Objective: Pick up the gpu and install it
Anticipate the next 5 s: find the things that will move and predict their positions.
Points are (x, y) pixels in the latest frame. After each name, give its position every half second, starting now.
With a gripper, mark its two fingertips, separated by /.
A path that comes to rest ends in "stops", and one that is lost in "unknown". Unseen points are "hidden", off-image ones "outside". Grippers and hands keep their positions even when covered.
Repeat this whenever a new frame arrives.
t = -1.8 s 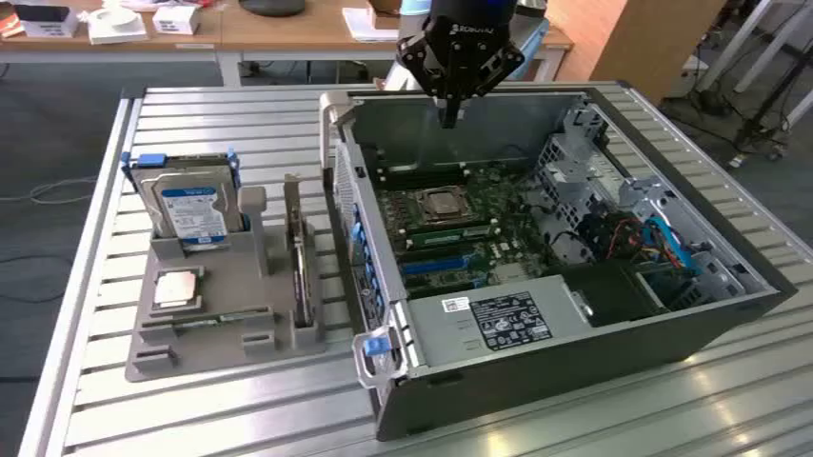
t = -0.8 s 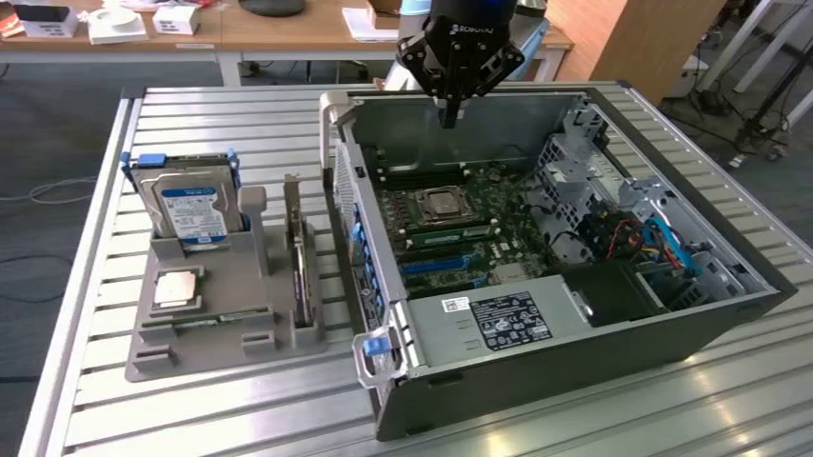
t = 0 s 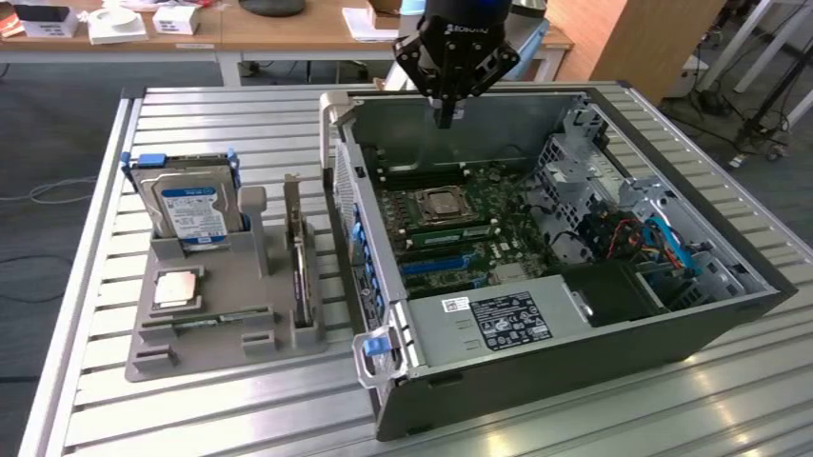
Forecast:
gripper: (440, 122)/(440, 122) (434, 122)/(433, 122) (426, 122)/(425, 122) (419, 123)/(418, 123) (413, 124)/(412, 124) (408, 124)/(408, 124) (404, 125)/(403, 125) (400, 125)/(400, 125) (397, 126)/(396, 126) (389, 126)/(389, 126) (379, 127)/(378, 127)

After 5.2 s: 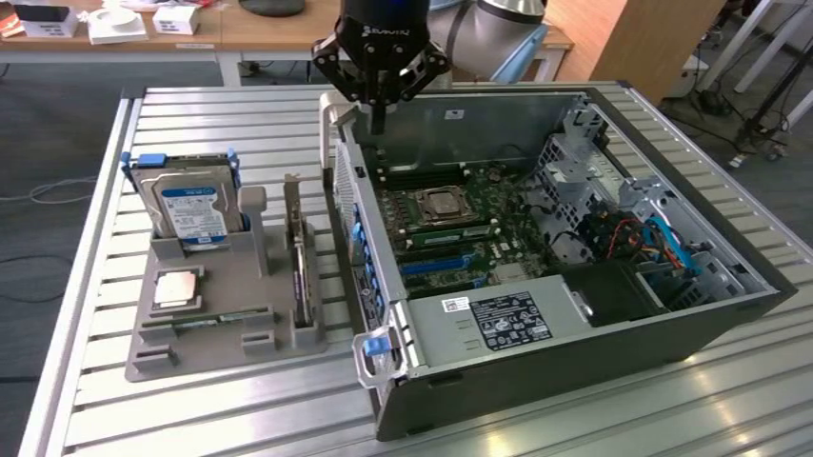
gripper: (374, 128)/(373, 128) (363, 129)/(363, 129) (353, 130)/(352, 130) (341, 131)/(341, 131) (330, 132)/(329, 132) (319, 133)/(319, 133) (311, 134)/(311, 134) (305, 134)/(304, 134) stops

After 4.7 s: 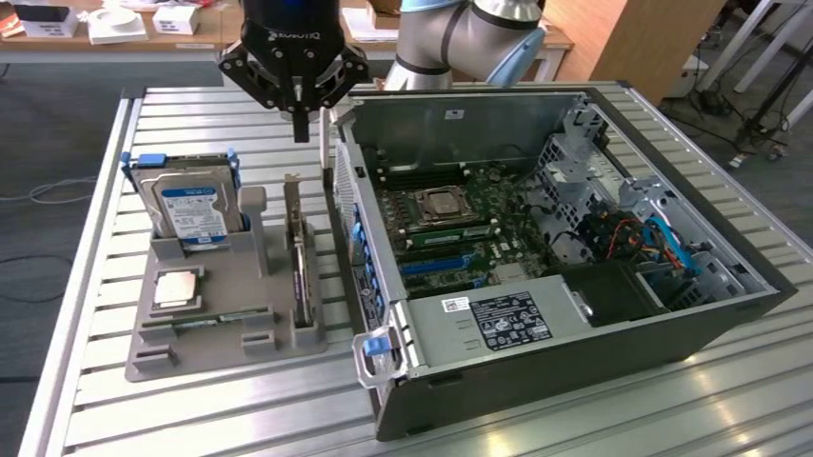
gripper: (301, 135)/(301, 135) (302, 141)/(302, 141) (303, 147)/(303, 147) (305, 153)/(304, 153) (305, 158)/(305, 158) (306, 162)/(305, 162) (305, 162)/(304, 162) (300, 163)/(300, 163) (300, 163)/(300, 163) (304, 163)/(296, 163) (311, 162)/(289, 163)

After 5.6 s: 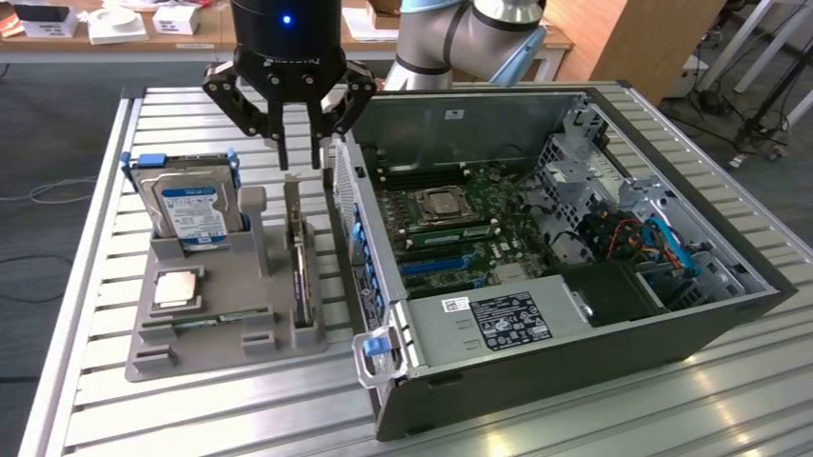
gripper: (311, 162)/(289, 163) (314, 162)/(285, 163) (315, 168)/(286, 169) (315, 174)/(286, 175) (315, 181)/(287, 182) (315, 187)/(288, 188) (316, 191)/(288, 193) stops

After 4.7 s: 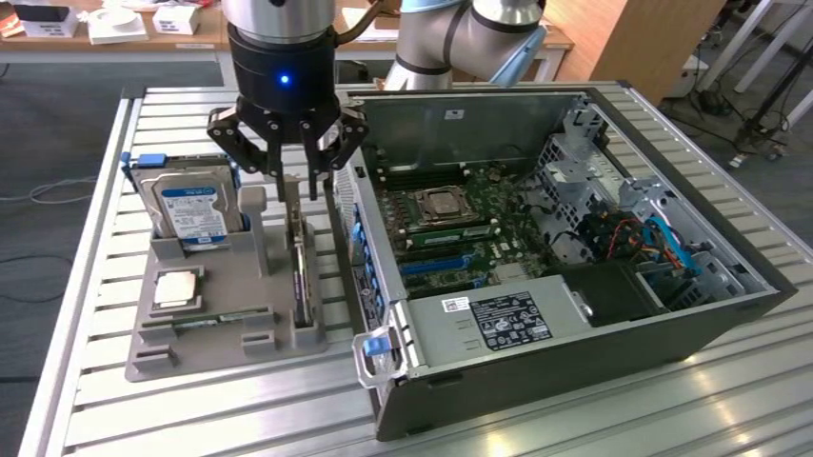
gripper: (312, 193)/(284, 194) (311, 194)/(283, 195) (310, 194)/(283, 196) (309, 195)/(282, 197) (309, 198)/(282, 200) (310, 202)/(282, 204) (310, 203)/(283, 205) (310, 209)/(283, 211) stops

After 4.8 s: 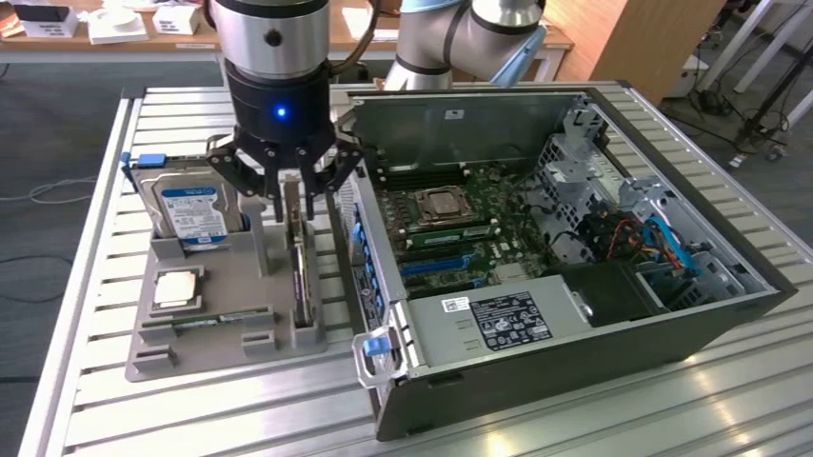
gripper: (309, 213)/(282, 214) (308, 214)/(281, 215) (308, 219)/(281, 221) (308, 223)/(282, 225) (308, 225)/(282, 227) (309, 227)/(283, 229) (309, 232)/(283, 233) (309, 233)/(284, 235) (310, 237)/(284, 239) (310, 239)/(284, 241) (310, 244)/(285, 246)

